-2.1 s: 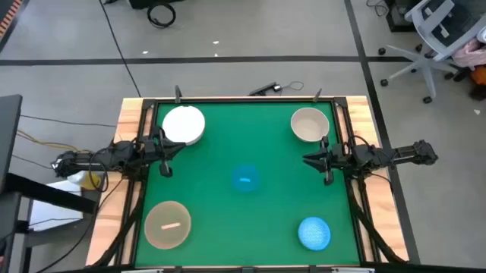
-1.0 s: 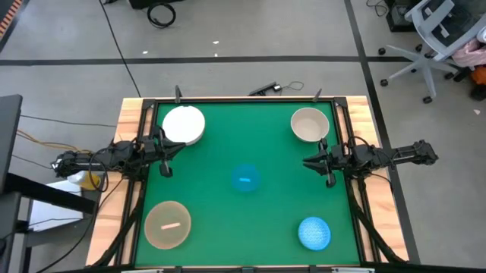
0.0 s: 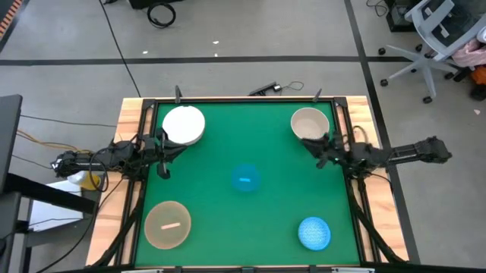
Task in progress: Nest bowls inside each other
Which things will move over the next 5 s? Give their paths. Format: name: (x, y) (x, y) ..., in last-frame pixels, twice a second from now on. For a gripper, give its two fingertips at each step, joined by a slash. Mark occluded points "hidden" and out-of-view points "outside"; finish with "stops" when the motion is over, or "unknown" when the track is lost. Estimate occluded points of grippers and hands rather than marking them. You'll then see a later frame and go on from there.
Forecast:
translucent peach bowl: (168, 224) (168, 224) (168, 224) (168, 224) (168, 222) (169, 221) (175, 216) (187, 206) (185, 132) (184, 123) (184, 124)
robot's left gripper: (186, 147)/(186, 148) (191, 162)/(191, 163) (183, 185)/(183, 188) (173, 200)/(171, 210) (170, 201)/(169, 210) (172, 194)/(171, 203) (175, 188)/(175, 197) (179, 179)/(180, 187) (180, 158)/(182, 168) (181, 154)/(184, 164) (181, 158)/(185, 166)
robot's right gripper: (300, 143)/(300, 141) (263, 145)/(265, 142) (233, 163)/(234, 159) (213, 181)/(216, 171) (201, 187)/(204, 178) (182, 203)/(184, 194) (188, 205)/(190, 196) (190, 183)/(191, 182) (196, 110)/(196, 110) (199, 115)/(201, 114) (226, 128)/(229, 123)

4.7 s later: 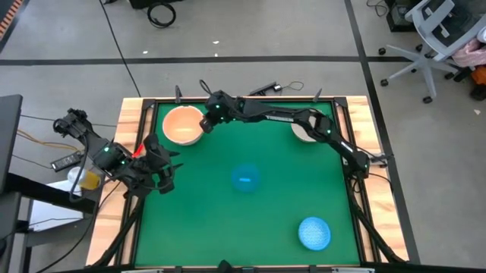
beige bowl: (310, 124) (310, 124) (310, 124) (299, 124) (286, 123) (256, 121) (214, 119) (185, 120) stops
robot's left gripper: (180, 154)/(184, 164) (184, 164)/(187, 172) (193, 168)/(196, 176) (205, 156)/(208, 165) (205, 152)/(208, 160) (199, 150)/(202, 159) (185, 139)/(189, 148) (183, 137)/(187, 146) (182, 143)/(187, 151) (182, 148)/(187, 156) (188, 143)/(193, 151)
robot's right gripper: (203, 118)/(206, 115) (239, 137)/(242, 133) (278, 145)/(281, 141) (294, 140)/(298, 136) (288, 137)/(289, 137) (239, 138)/(240, 137) (197, 132)/(197, 131) (187, 140)/(187, 136) (212, 140)/(216, 129) (240, 168)/(242, 158) (240, 166)/(241, 164)

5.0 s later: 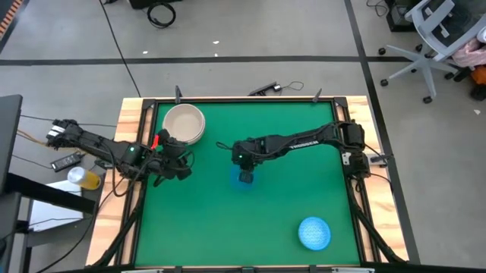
translucent blue bowl: (244, 177) (206, 138) (186, 121) (184, 123) stops
blue patterned bowl: (314, 234) (314, 234) (314, 234) (314, 234) (314, 234) (314, 234) (314, 234) hidden hidden (260, 187) (242, 168)
robot's left gripper: (188, 143)/(193, 151) (189, 132)/(193, 140) (186, 127)/(192, 135) (182, 128)/(188, 135) (184, 142)/(189, 149) (205, 171)/(206, 180) (202, 181)/(203, 190) (201, 182)/(202, 191) (202, 179)/(202, 188) (207, 167)/(208, 176) (196, 144)/(199, 154)
robot's right gripper: (240, 166)/(241, 164) (205, 119)/(205, 119) (191, 111)/(192, 110) (194, 120)/(199, 115) (218, 165)/(222, 156) (267, 205)/(271, 196) (294, 233)/(300, 224) (301, 242)/(306, 236) (299, 245)/(302, 241) (282, 220)/(282, 219) (230, 170)/(230, 169)

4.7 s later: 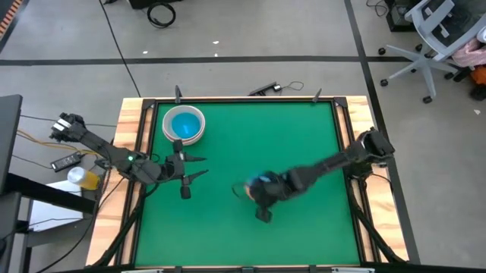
blue patterned bowl: (260, 187) (229, 156) (198, 125) (182, 124) stops
robot's left gripper: (207, 159)/(209, 170) (190, 139)/(194, 148) (185, 133)/(190, 142) (182, 132)/(188, 140) (182, 138)/(187, 146) (190, 150)/(195, 157) (201, 151)/(201, 151) (193, 148)/(193, 148) (192, 152)/(192, 152) (189, 152)/(189, 152) (187, 160)/(187, 160)
robot's right gripper: (257, 203)/(257, 202) (218, 152)/(218, 151) (189, 133)/(189, 133) (185, 136)/(186, 130) (206, 141)/(210, 131) (239, 171)/(241, 162) (280, 163)/(279, 162) (292, 159)/(292, 159) (299, 153)/(299, 153) (300, 160)/(300, 160) (305, 158)/(305, 158)

